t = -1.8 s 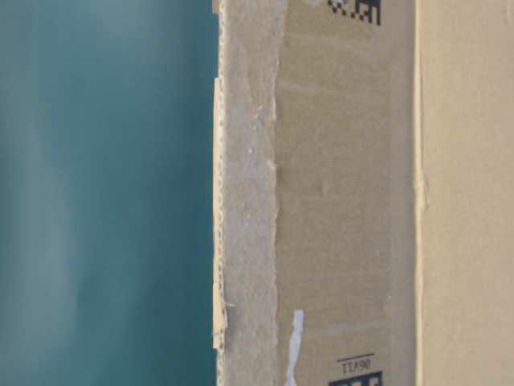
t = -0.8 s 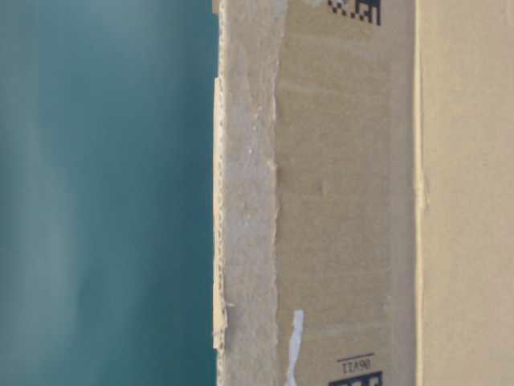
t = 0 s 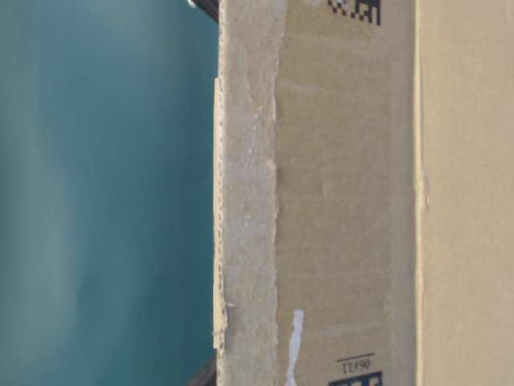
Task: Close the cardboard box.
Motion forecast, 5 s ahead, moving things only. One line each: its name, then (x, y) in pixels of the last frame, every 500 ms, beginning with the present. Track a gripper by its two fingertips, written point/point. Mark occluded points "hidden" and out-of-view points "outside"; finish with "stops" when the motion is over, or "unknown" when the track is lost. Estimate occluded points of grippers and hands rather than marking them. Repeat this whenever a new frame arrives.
cardboard box: (366, 193) (366, 193) (366, 193) (366, 193) (366, 193) (366, 193) (366, 193) (366, 193) (365, 193) (359, 193) (386, 193)
left gripper: (261, 326)/(261, 326) outside (317, 296)/(317, 296) (314, 241)/(314, 241) (310, 186)/(310, 186) (314, 161)/(314, 161) (323, 154)/(323, 154) stops
right gripper: (277, 52)/(277, 52) (321, 85)/(321, 85) (329, 88)/(329, 88) (326, 85)/(326, 85) (323, 82)/(323, 82) (317, 80)/(317, 80) (309, 80)/(309, 80) outside outside (261, 0)/(261, 0) (324, 40)/(333, 35)

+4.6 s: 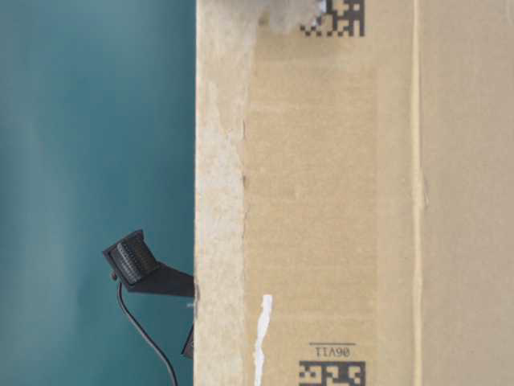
cardboard box: (357, 193) (394, 193) (395, 193) (391, 194) (388, 194) (384, 195) (384, 195) (380, 195) (382, 195) (398, 195) (414, 195)
left gripper: (323, 154)/(323, 154) (325, 157)/(319, 153) (326, 158)/(318, 153) (307, 172)/(301, 168) (288, 187)/(284, 183) (269, 201)/(267, 198) (269, 207)/(267, 204) (252, 211)/(250, 207) (244, 218)/(241, 214) (277, 236)/(273, 231) (310, 254)/(306, 247)
right gripper: (261, 0)/(261, 0) (341, 50)/(353, 44) (366, 57)/(378, 51) (365, 59)/(377, 53) (364, 61)/(377, 54) stops

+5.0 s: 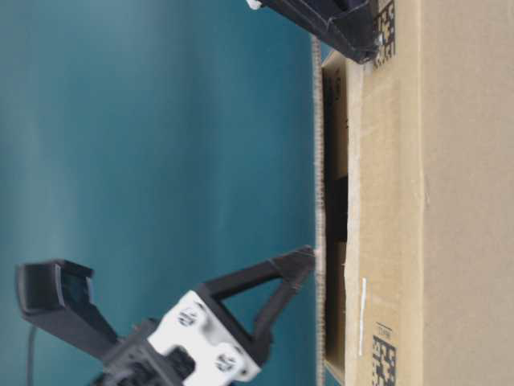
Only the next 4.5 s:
left gripper: (315, 255)/(310, 248) (343, 262)/(340, 255) (339, 259)/(336, 252) (339, 261)/(335, 255) (335, 273)/(326, 265) (324, 284)/(310, 276) (316, 319)/(301, 311) (352, 340)/(337, 333) (353, 338)/(338, 331) (354, 336)/(340, 329)
right gripper: (361, 64)/(375, 57) (353, 70)/(366, 63) (332, 85)/(343, 79) (332, 85)/(343, 80) (336, 82)/(347, 77) stops

